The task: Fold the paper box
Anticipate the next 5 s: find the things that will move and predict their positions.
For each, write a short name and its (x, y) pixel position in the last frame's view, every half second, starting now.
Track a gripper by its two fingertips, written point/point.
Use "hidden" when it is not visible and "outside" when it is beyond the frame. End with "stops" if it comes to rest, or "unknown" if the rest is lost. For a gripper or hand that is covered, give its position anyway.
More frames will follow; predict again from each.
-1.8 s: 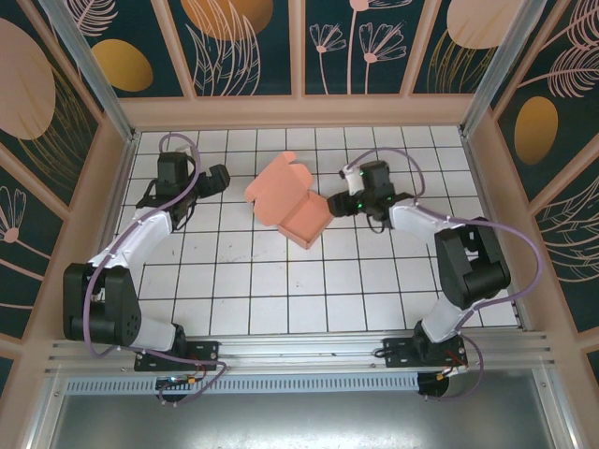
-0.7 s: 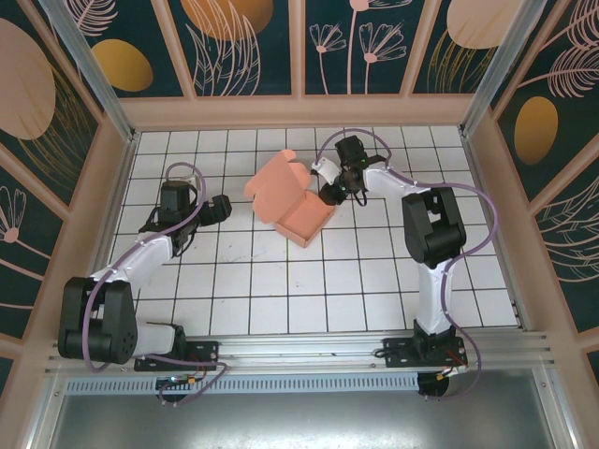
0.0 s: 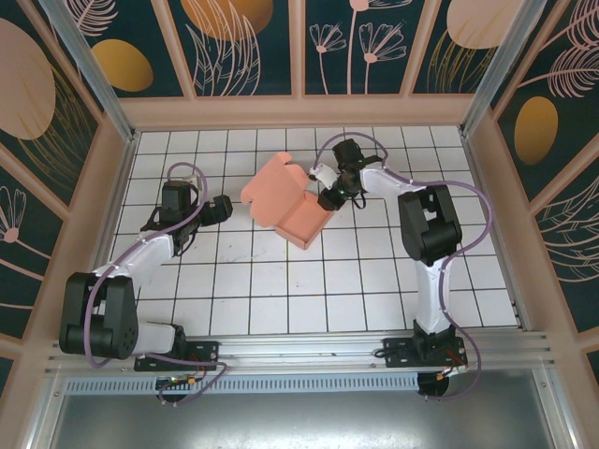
pink paper box: (285, 200) (284, 202) (280, 199) (293, 198) (307, 197) (320, 196) (320, 196) (320, 196) (320, 196) (317, 203) (310, 202)
robot's left gripper: (196, 210)/(225, 203) (196, 211)/(225, 204) (197, 213)/(226, 206) (197, 211)/(226, 204) (207, 213)/(234, 205) (237, 177)/(260, 181) (255, 165)/(274, 177) (254, 174)/(273, 185) (254, 176)/(273, 188) (253, 178)/(272, 190) (259, 169)/(275, 184)
robot's right gripper: (322, 204)/(325, 200) (322, 206)/(322, 206) (320, 207)/(320, 206) (339, 200)/(339, 200) (339, 217)/(345, 216) (340, 197)/(363, 195) (352, 180)/(369, 178) (352, 176)/(364, 174) (353, 186)/(355, 186) (350, 188)/(350, 188) (339, 185)/(339, 185)

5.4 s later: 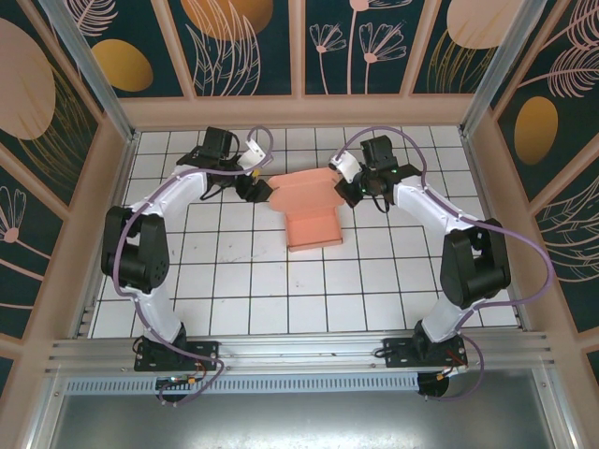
pink paper box: (310, 206) (307, 209) (307, 207) (304, 195) (308, 181) (311, 181) (307, 187) (303, 193) stops
robot's left gripper: (259, 175)/(271, 191) (270, 191)/(273, 197) (274, 195)/(274, 195) (275, 182)/(275, 182) (281, 166)/(281, 166) (286, 165)/(286, 165) (284, 172)/(284, 172) (281, 176)/(281, 176) (280, 182)/(280, 182) stops
robot's right gripper: (338, 188)/(338, 187) (336, 190)/(336, 190) (337, 190)/(337, 190) (334, 180)/(334, 180) (335, 172)/(335, 172) (337, 170)/(337, 171) (333, 180)/(333, 180) (330, 186)/(330, 186) (328, 196)/(329, 196) (325, 199)/(325, 199) (316, 207)/(332, 209)

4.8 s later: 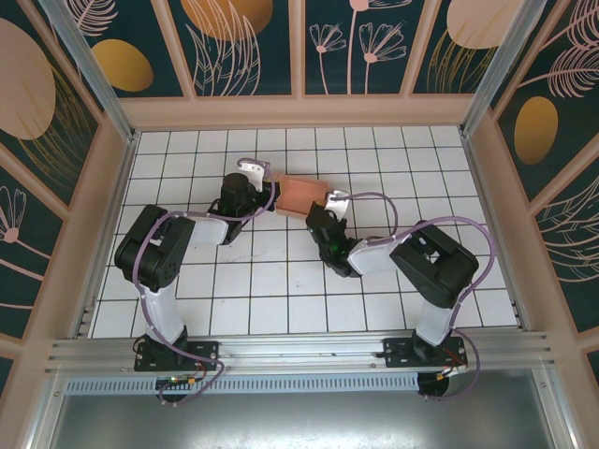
robot's left gripper: (278, 183)/(278, 183) (277, 183)/(277, 183) (278, 184)/(278, 184) (279, 184)/(279, 184) (279, 184)/(279, 184) (280, 185)/(280, 185) (279, 187)/(279, 187) (279, 187)/(279, 187) (278, 188)/(278, 188) (277, 191)/(277, 191) (267, 205)/(278, 208)
robot's right gripper: (320, 202)/(328, 204) (329, 213)/(350, 216) (342, 167)/(360, 176) (329, 169)/(344, 178) (322, 179)/(333, 189) (323, 180)/(332, 189) (323, 189)/(333, 197) (329, 183)/(341, 196) (325, 189)/(329, 201) (325, 195)/(328, 202) (327, 198)/(330, 204)

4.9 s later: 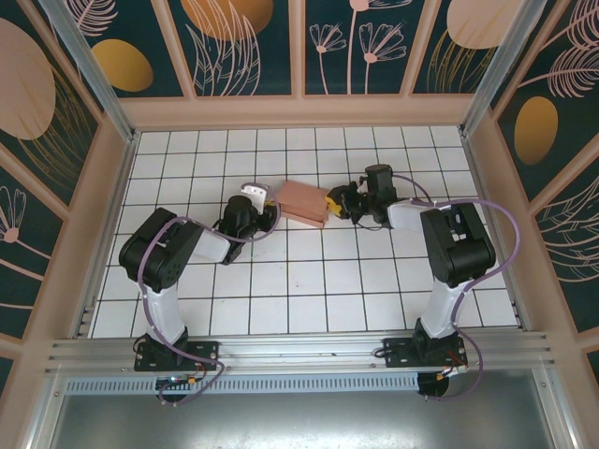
robot's left gripper: (270, 203)/(278, 206) (255, 207)/(277, 215) (262, 159)/(288, 164) (270, 192)/(283, 192) (270, 201)/(281, 201) (272, 199)/(282, 198) (273, 201)/(279, 199) (269, 200)/(273, 199) (267, 202)/(270, 201) stops
robot's right gripper: (327, 198)/(329, 205) (329, 194)/(334, 204) (330, 188)/(343, 205) (322, 199)/(334, 212) (323, 205)/(333, 212) (323, 203)/(336, 210) (323, 201)/(335, 209) (321, 200)/(333, 208) (317, 196)/(329, 206) (313, 199)/(323, 210) (313, 201)/(318, 208)

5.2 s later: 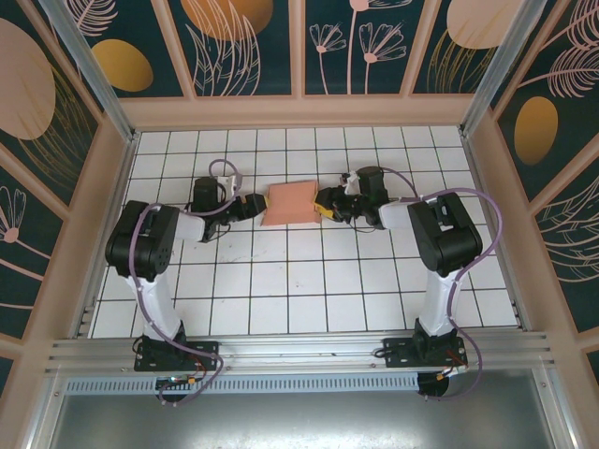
pink paper box: (292, 203) (299, 192) (301, 192) (302, 193) (302, 194) (301, 195) (300, 195) (300, 193) (297, 191) (298, 215) (299, 231)
robot's left gripper: (257, 205)/(267, 202) (256, 189)/(280, 205) (267, 198)/(283, 221) (270, 196)/(279, 214) (273, 197)/(280, 212) (273, 197)/(279, 208) (274, 199)/(277, 206) (272, 198)/(276, 205) (271, 199)/(276, 207) (272, 221)/(276, 231) (271, 238)/(275, 249)
robot's right gripper: (313, 201)/(318, 208) (320, 192)/(325, 199) (328, 190)/(332, 198) (327, 193)/(331, 201) (326, 193)/(330, 201) (324, 194)/(328, 202) (324, 194)/(328, 202) (328, 190)/(334, 202) (350, 181)/(364, 186) (341, 194)/(364, 185) (333, 215)/(346, 203)

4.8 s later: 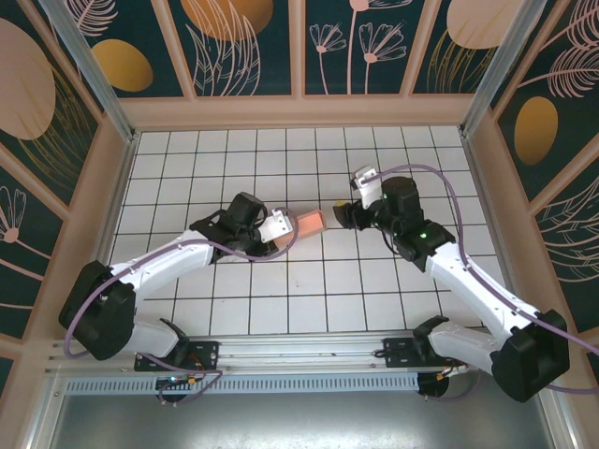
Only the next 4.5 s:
robot's left gripper: (270, 234)/(274, 244) (274, 240)/(277, 250) (275, 238)/(279, 248) (275, 237)/(280, 247) (278, 234)/(283, 244) (279, 231)/(286, 242) (275, 224)/(290, 245) (254, 198)/(283, 217) (260, 217)/(272, 225) (266, 229)/(276, 236)
robot's right gripper: (337, 204)/(359, 190) (327, 224)/(335, 215) (328, 217)/(329, 217) (328, 215)/(328, 215) (328, 209)/(328, 209) (333, 215)/(333, 215) stops

